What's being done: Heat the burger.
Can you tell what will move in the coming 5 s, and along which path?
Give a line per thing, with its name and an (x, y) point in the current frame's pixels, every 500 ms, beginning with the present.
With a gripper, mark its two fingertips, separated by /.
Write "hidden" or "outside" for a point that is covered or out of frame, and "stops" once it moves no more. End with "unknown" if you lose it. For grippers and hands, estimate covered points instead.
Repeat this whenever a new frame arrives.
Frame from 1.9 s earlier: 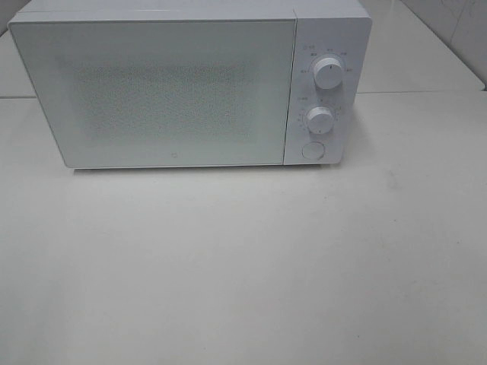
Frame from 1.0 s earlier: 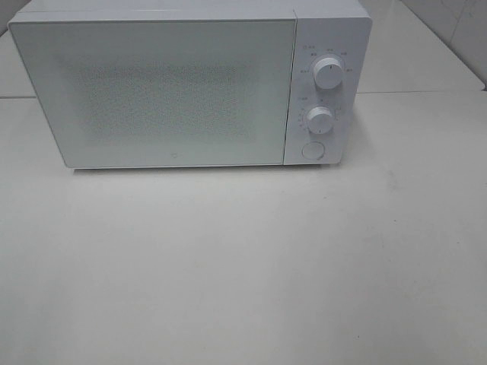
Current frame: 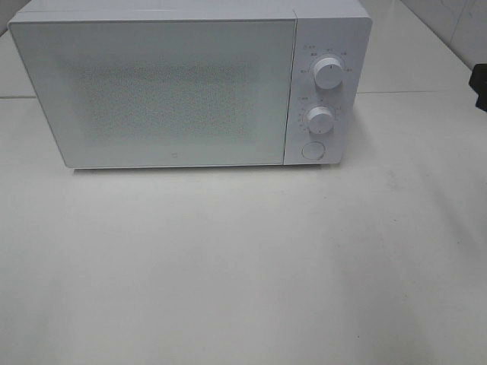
right gripper: outside (443, 116)/(449, 117) (394, 133)/(400, 134) (339, 146)/(345, 148) (303, 134)/(309, 136) (310, 130)/(315, 134) (320, 143)/(320, 150) (320, 143)/(320, 150) (317, 182)/(317, 189) (323, 166)/(323, 173) (314, 155)/(314, 161)

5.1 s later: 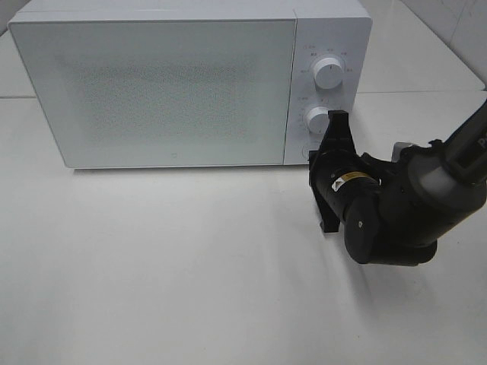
white microwave door: (161, 94) (161, 94) (161, 94) (161, 96) (152, 109) (112, 141) (72, 173) (56, 186) stops
right gripper: (313, 154)/(313, 159) (311, 146)/(311, 152) (312, 146)/(312, 152) (312, 147)/(312, 152) (313, 147)/(313, 152) (313, 147)/(313, 152) (313, 147)/(313, 152) (307, 151)/(307, 157) (289, 176)/(292, 181) (279, 204)/(284, 208) (271, 190)/(284, 198)

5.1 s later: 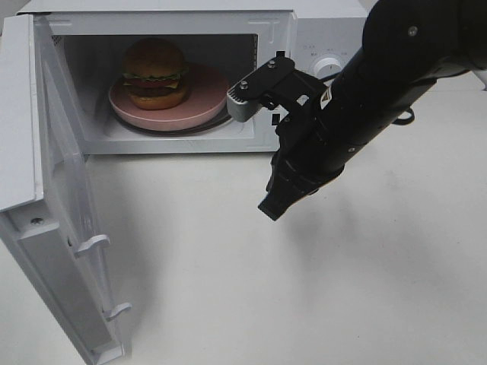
right gripper: (269, 186)/(285, 195) (293, 144)/(306, 167) (294, 137)/(312, 164) (263, 137)/(277, 171) (234, 125)/(248, 157) (211, 114)/(223, 146) (194, 112)/(204, 145) (182, 110)/(191, 141) (177, 113)/(184, 137) (177, 119)/(181, 130) (178, 122)/(180, 129)

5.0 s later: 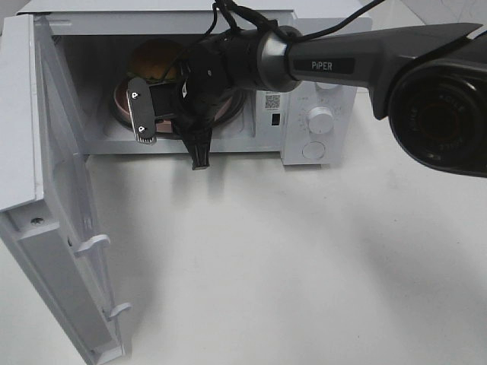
pink plate: (174, 98) (177, 101) (183, 110) (190, 122) (207, 134) (245, 144) (294, 159) (343, 174) (397, 184) (468, 174) hidden
burger: (160, 75) (161, 78) (165, 87) (170, 99) (185, 107) (222, 112) (270, 123) (317, 134) (371, 141) (449, 129) hidden
right gripper: (178, 122)/(180, 129) (181, 124)/(183, 132) (193, 136)/(195, 144) (207, 151)/(209, 159) (234, 163)/(236, 173) (280, 177)/(283, 187) (324, 203)/(329, 216) (369, 228)/(374, 244) (405, 249)/(411, 267) outside outside

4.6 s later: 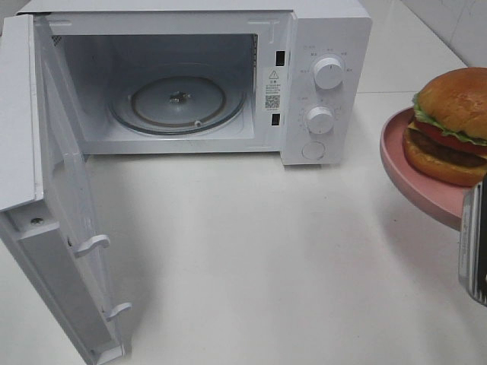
pink plate: (482, 172) hidden hidden hidden hidden hidden (483, 257) stops
right gripper: outside outside outside outside (476, 281)/(472, 300) (473, 274)/(457, 294) (474, 255)/(447, 275) (485, 274)/(468, 294) outside outside outside

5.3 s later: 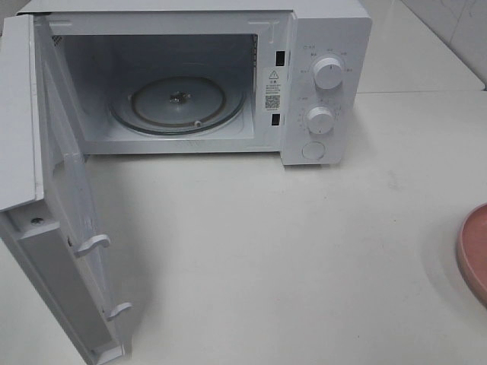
white microwave door: (56, 186) (56, 186) (56, 186) (56, 186) (56, 186) (56, 186) (56, 186) (56, 186) (56, 186) (56, 186) (93, 166)

